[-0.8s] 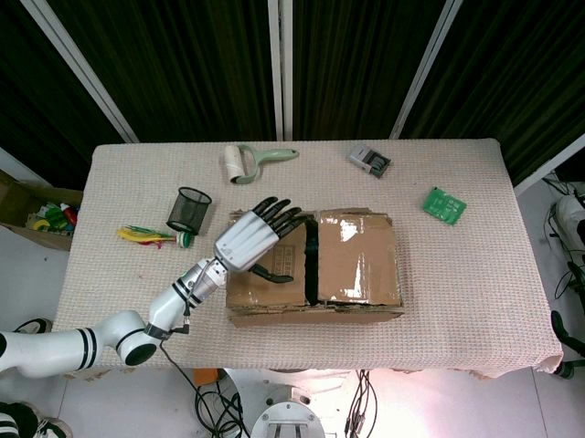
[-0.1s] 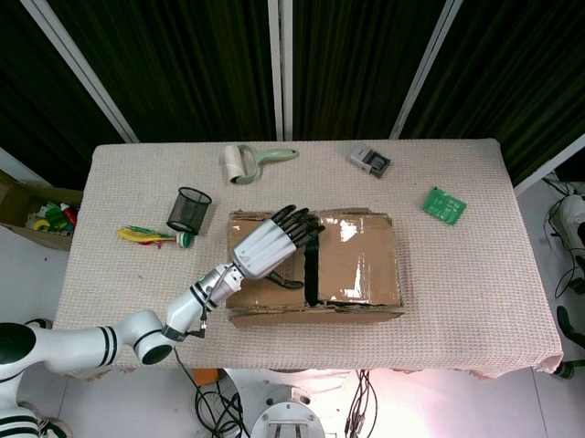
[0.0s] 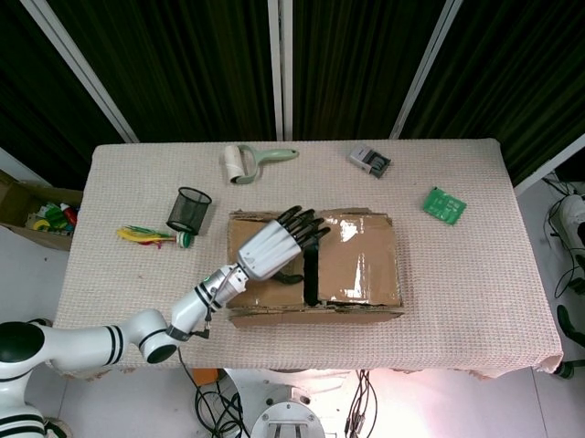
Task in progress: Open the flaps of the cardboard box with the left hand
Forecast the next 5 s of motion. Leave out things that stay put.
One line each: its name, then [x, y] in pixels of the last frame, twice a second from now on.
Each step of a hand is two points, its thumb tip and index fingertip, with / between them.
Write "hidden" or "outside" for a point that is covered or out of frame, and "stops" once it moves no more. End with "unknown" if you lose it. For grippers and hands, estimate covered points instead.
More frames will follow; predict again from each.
brown cardboard box: [314, 266] [314, 266] [319, 266] [326, 267] [329, 268] [329, 268] [329, 268] [329, 268] [329, 268] [326, 269] [324, 269]
left five-fingered robot hand: [303, 278]/[330, 229] [313, 272]/[349, 226] [328, 266]/[373, 222] [367, 255]/[414, 209] [403, 252]/[445, 196] [430, 259]/[463, 192] [443, 273]/[470, 202] [393, 275]/[401, 214] [346, 294]/[350, 247] [330, 305]/[332, 258] [333, 305]/[331, 253]

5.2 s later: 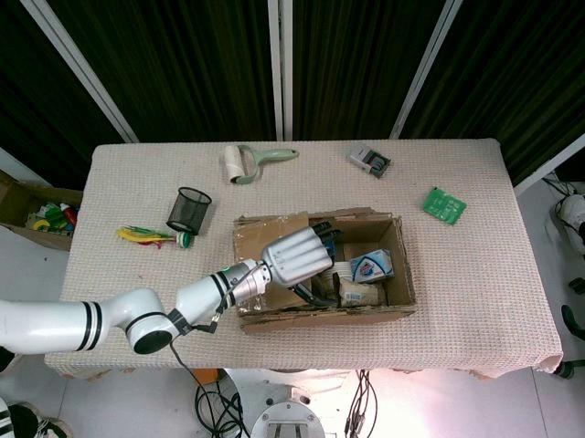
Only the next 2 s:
left five-fingered robot hand: [337, 304]/[333, 250] [304, 287]/[294, 245] [246, 268]/[232, 233] [165, 262]/[146, 215] [101, 275]/[80, 197]

